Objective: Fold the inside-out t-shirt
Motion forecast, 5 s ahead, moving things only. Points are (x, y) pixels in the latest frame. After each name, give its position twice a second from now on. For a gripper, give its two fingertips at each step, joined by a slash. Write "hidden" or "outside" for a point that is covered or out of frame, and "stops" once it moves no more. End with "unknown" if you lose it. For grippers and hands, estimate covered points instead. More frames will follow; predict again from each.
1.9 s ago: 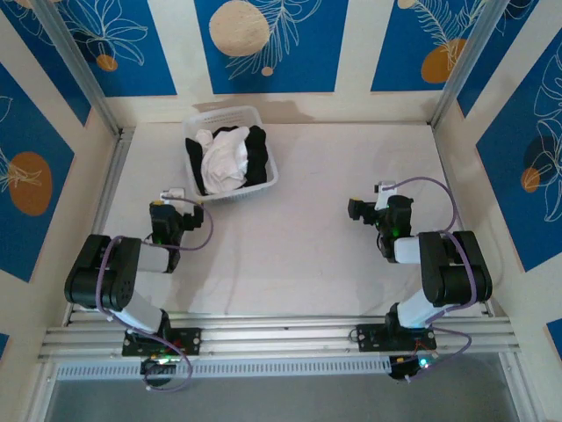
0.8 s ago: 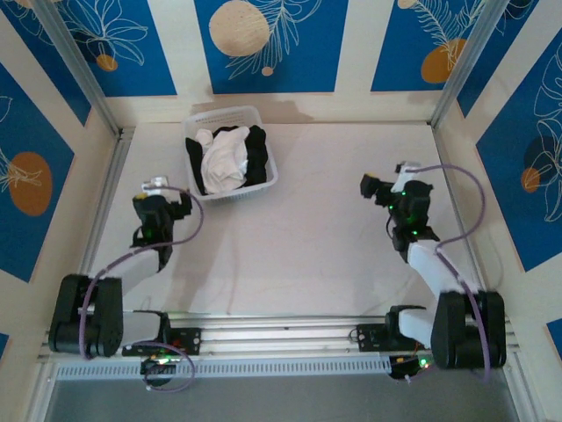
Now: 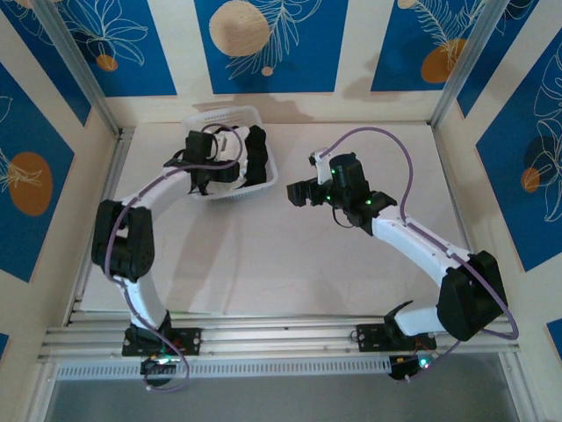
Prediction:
white t-shirt: (224, 159) (225, 159) (259, 156) (302, 176) (321, 200) stops
white plastic basket: (229, 154) (229, 154) (229, 154) (229, 154) (229, 154) (213, 156) (199, 157) (198, 157) (162, 148) (148, 147) (141, 148)
black clothing: (228, 160) (228, 160) (228, 160) (228, 160) (228, 160) (213, 162) (198, 163) (196, 164) (157, 154) (143, 152) (138, 154)
robot's left gripper: (213, 168)/(234, 169) (225, 159)/(225, 159) (237, 59)/(237, 59) (323, 108)/(328, 112) (219, 160)/(244, 161) (168, 179)/(193, 177) (173, 157)/(198, 156) (233, 161)/(247, 167) (199, 159)/(206, 162) (180, 147)/(199, 150) (275, 197)/(289, 202)
robot's right gripper: (291, 186)/(317, 177) (303, 191)/(329, 183) (325, 182)/(354, 177) (368, 172)/(401, 176) (338, 189)/(367, 190) (320, 195)/(347, 194) (317, 197)/(344, 195) (312, 196)/(339, 194) (312, 196)/(339, 194) (330, 201)/(356, 202) (329, 218)/(345, 219)

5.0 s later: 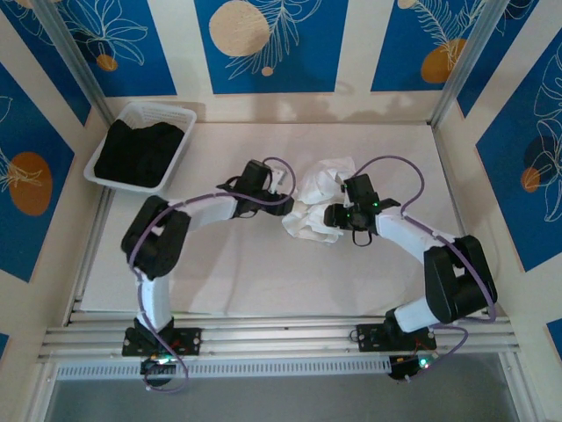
white t-shirt: (320, 200) (319, 199) (308, 175) (307, 175) (262, 165) (281, 196) (286, 201) stops
robot's left gripper: (275, 198)/(290, 203) (291, 196)/(291, 197) (203, 95)/(204, 95) (195, 126)/(195, 126) (139, 119)/(139, 119) (177, 80)/(177, 80) (218, 135)/(239, 135) (209, 231)/(229, 229) (222, 247)/(237, 247) (235, 257)/(243, 257) (239, 255)/(245, 256)
robot's right gripper: (330, 218)/(345, 219) (338, 205)/(339, 205) (376, 119)/(377, 119) (373, 119)/(374, 119) (367, 122)/(367, 122) (352, 108)/(353, 108) (338, 149)/(353, 154) (325, 252)/(343, 254) (332, 258)/(332, 258) (331, 245)/(332, 245) (331, 245)/(332, 245)

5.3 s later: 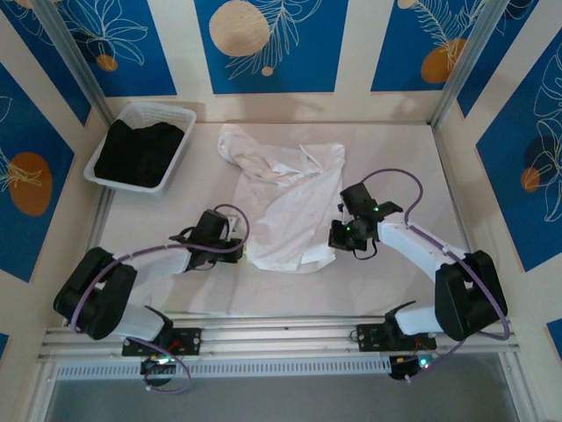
white t-shirt: (286, 200) (280, 182) (285, 202) (283, 176) (272, 159) (271, 180) (286, 194) (280, 178) (278, 174) (281, 184) (280, 186)
robot's left gripper: (241, 250)/(241, 250) (205, 201)/(205, 201) (190, 165)/(190, 165) (191, 144)/(191, 144) (129, 106)/(129, 106) (149, 91)/(150, 91) (168, 45)/(168, 45) (155, 106)/(156, 106) (228, 239)/(228, 239) (230, 243)/(246, 251) (277, 227)/(288, 242)
robot's right gripper: (333, 243)/(333, 243) (356, 173)/(356, 174) (372, 142)/(373, 142) (360, 153)/(361, 153) (393, 113)/(394, 113) (405, 106)/(405, 105) (372, 49)/(373, 49) (385, 70)/(385, 70) (358, 190)/(359, 191) (358, 205)/(359, 205) (362, 206)/(363, 207)

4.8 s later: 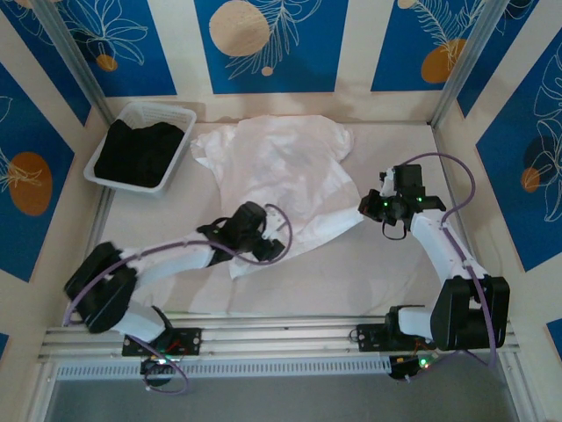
white t-shirt: (280, 186) (280, 186) (280, 186) (280, 186) (280, 186) (280, 186) (282, 188) (282, 187) (281, 183) (284, 193) (287, 203)
robot's left gripper: (266, 230)/(279, 244) (282, 224)/(290, 234) (286, 228)/(286, 228) (289, 221)/(290, 223) (284, 223)/(293, 232) (289, 230)/(289, 230) (299, 203)/(299, 203) (292, 193)/(292, 193) (293, 184)/(293, 184) (317, 193)/(317, 193) (334, 184)/(334, 184)
robot's right gripper: (362, 207)/(362, 207) (363, 206)/(364, 207) (364, 206)/(364, 207) (364, 206)/(364, 206) (364, 206)/(365, 207) (365, 206)/(366, 206) (366, 191)/(384, 199) (290, 247)/(299, 239) (284, 223)/(291, 217) (290, 207)/(300, 202) (277, 197)/(295, 189)

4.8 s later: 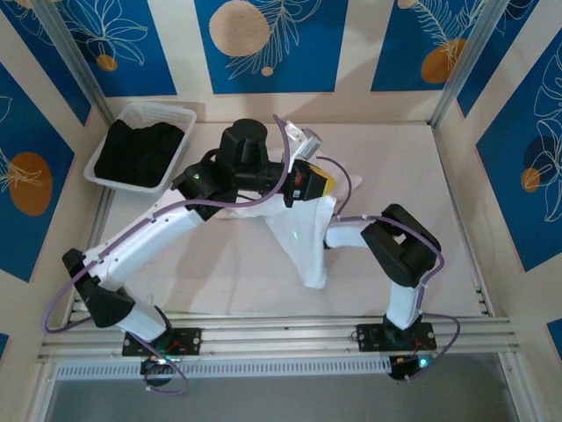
white t-shirt: (290, 207) (283, 197) (284, 202) (284, 206) (284, 206) (283, 205) (280, 199) (277, 192) (268, 193) (266, 201) (270, 196)
robot's left gripper: (334, 185)/(334, 185) (328, 178)/(328, 178) (285, 146)/(285, 146) (250, 193)/(266, 196) (262, 192)/(276, 194) (267, 184)/(267, 184) (264, 135)/(264, 136) (293, 130)/(293, 130) (278, 125)/(278, 125) (234, 133)/(234, 133) (234, 149)/(234, 149)
robot's right gripper: (280, 202)/(293, 195) (276, 198)/(299, 190) (286, 196)/(287, 196) (287, 198)/(287, 198) (288, 198)/(289, 198) (291, 200)/(292, 200) (298, 207)/(299, 206) (286, 203)/(305, 194) (289, 199)/(290, 199) (289, 200)/(289, 200) (279, 180)/(280, 180)

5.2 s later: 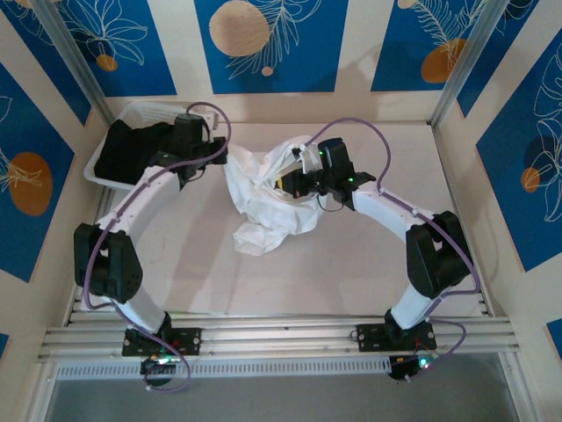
white t-shirt: (272, 193) (260, 215) (263, 214) (268, 221) (271, 214) (276, 175) (262, 188) (272, 202) (268, 203) (268, 204) (263, 204)
robot's left gripper: (223, 146)/(223, 146) (211, 175)/(211, 175) (200, 195)/(200, 195) (222, 185)/(241, 187) (271, 194)/(276, 197) (252, 126)/(252, 126) (252, 137)/(252, 137) (256, 150)/(256, 150) (258, 151)/(258, 151) (256, 152)/(257, 152) (233, 136)/(233, 136)
robot's right gripper: (279, 182)/(280, 182) (259, 189)/(259, 189) (283, 175)/(284, 175) (289, 184)/(290, 183) (291, 185)/(291, 184) (300, 135)/(301, 134) (295, 164)/(295, 163) (297, 160)/(301, 159) (284, 198)/(294, 191) (271, 183)/(272, 183) (270, 157)/(270, 157)

